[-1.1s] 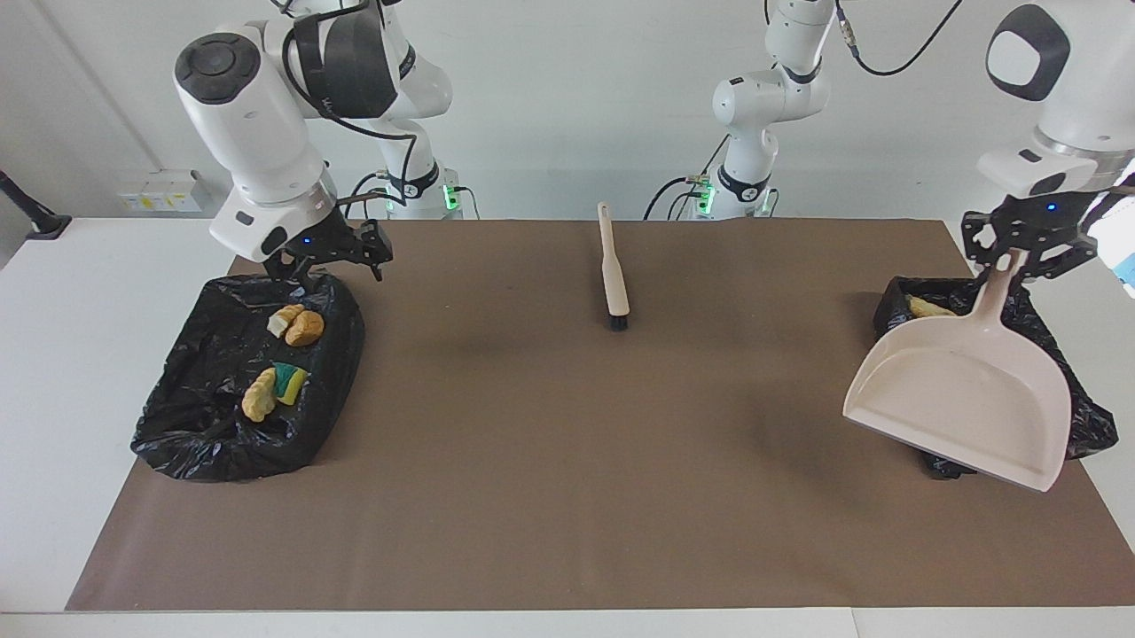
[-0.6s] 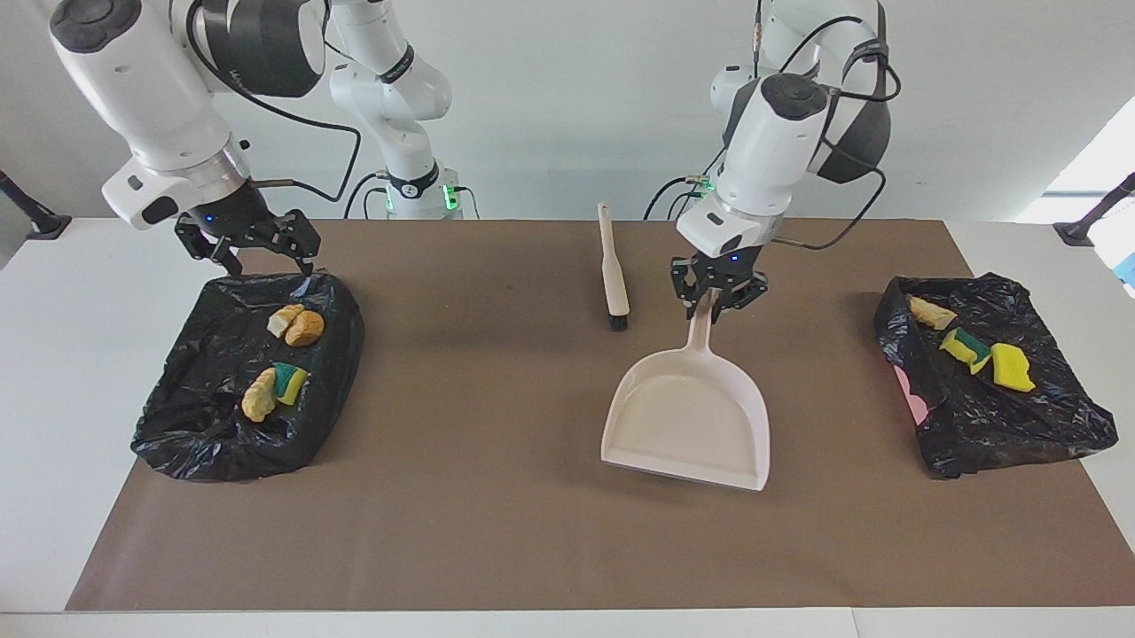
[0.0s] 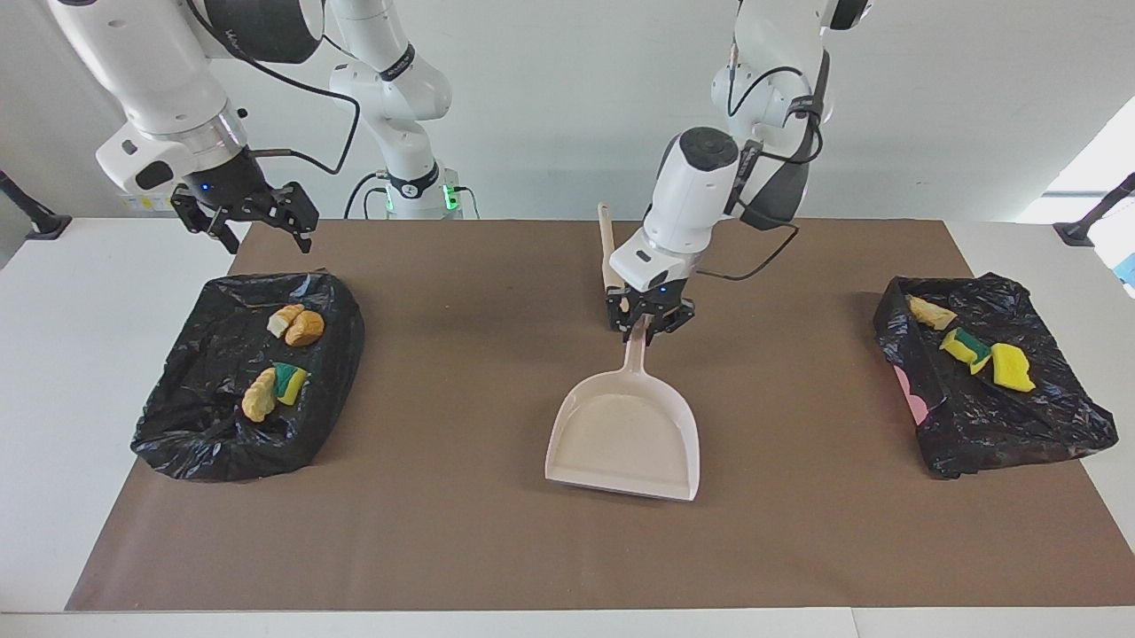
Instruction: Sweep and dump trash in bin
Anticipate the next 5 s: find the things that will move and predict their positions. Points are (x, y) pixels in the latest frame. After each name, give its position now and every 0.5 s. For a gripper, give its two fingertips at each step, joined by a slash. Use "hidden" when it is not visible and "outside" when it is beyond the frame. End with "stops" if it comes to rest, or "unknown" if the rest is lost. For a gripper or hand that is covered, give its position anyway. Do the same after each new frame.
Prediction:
beige dustpan: (624, 429) (593, 432) stops
robot's left gripper: (599, 353)/(616, 355) (587, 348)/(619, 351) (632, 354)/(681, 350) (743, 338)/(793, 336) (832, 305)/(886, 308) (877, 254)/(940, 257) (884, 233)/(947, 235) (869, 234)/(932, 236) (879, 223)/(943, 223) stops

